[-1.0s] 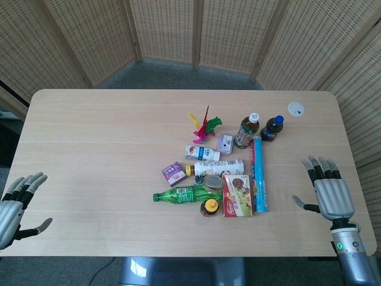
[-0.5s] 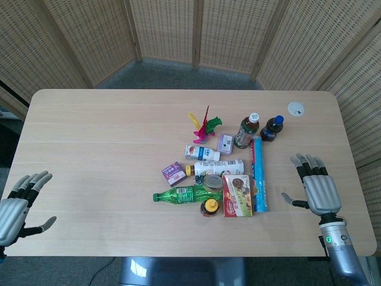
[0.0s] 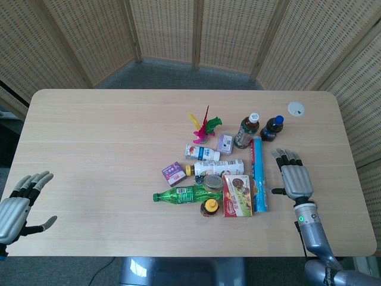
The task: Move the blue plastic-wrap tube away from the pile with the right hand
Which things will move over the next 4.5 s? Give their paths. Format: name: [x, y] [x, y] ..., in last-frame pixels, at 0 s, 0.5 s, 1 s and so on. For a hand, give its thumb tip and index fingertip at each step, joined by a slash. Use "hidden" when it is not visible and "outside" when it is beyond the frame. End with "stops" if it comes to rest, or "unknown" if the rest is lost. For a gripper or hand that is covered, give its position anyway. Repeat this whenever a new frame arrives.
blue plastic-wrap tube: [258, 174] [258, 174] [259, 174] [265, 174] [273, 173] [279, 171] [282, 169] [282, 170] [284, 169] [295, 160]
left robot hand: [57, 217]/[52, 175] [57, 216]/[53, 175] [56, 216]/[52, 175] [57, 216]/[53, 174] [55, 215]/[51, 174] [53, 215]/[48, 174] stops
right robot hand: [265, 187]/[272, 151] [256, 182]/[268, 150] [255, 181]/[268, 152] [261, 181]/[275, 153] [270, 182]/[283, 154] [278, 181]/[284, 152] [281, 177]/[282, 154] [281, 176]/[284, 160] [281, 174]/[285, 158] [289, 164]/[295, 146]

